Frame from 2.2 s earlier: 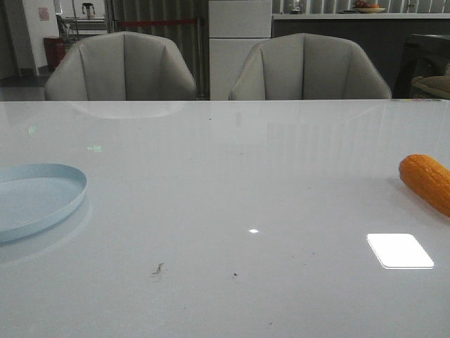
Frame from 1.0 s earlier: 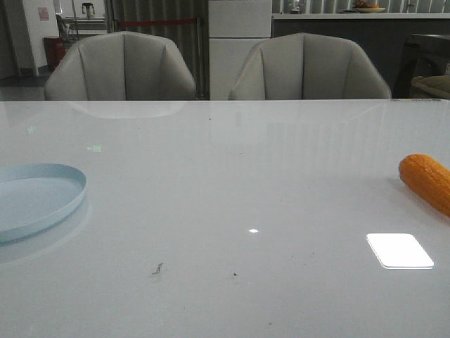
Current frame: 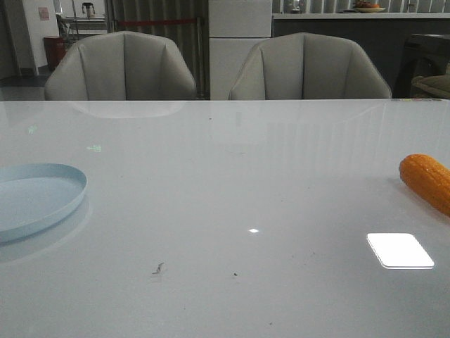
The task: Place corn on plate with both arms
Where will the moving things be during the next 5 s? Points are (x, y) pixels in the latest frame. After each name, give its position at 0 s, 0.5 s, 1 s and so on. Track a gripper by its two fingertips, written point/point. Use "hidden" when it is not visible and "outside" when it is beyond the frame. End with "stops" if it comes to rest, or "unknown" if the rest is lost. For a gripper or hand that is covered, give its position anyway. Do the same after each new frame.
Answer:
light blue plate: (6, 204) (6, 204) (6, 204) (6, 204) (6, 204) (6, 204) (6, 204) (6, 204) (15, 196) (78, 168) (179, 172)
robot's left gripper: outside outside outside outside outside outside outside outside outside (1, 164)/(9, 161) (142, 158)/(149, 156)

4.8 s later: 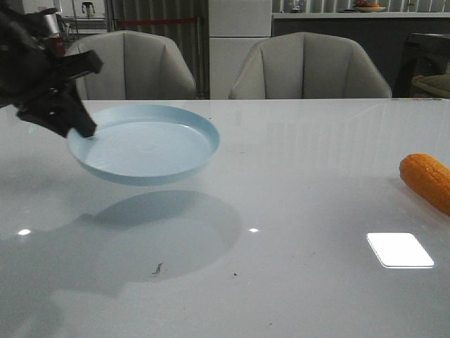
light blue plate: (143, 144) (223, 205) (225, 214) stops
orange corn cob: (437, 187) (437, 187) (437, 187) (437, 187) (437, 187) (438, 188) (438, 189) (406, 186) (327, 177) (249, 169) (230, 192)
robot's left gripper: (84, 144)/(92, 142) (164, 194)/(173, 192) (164, 146)/(194, 140) (91, 44)/(122, 42) outside outside outside stops
robot's right gripper: outside outside outside outside (431, 150)/outside (428, 180)/outside (420, 199)/outside (411, 166)/(443, 173) (292, 61)/(318, 67) (190, 157)/(219, 158) (194, 187)/(230, 184)

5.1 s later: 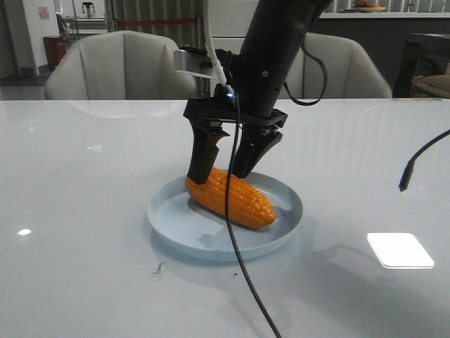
robot's right gripper: (194, 187)/(230, 184) (189, 95)/(226, 99) outside outside outside stops

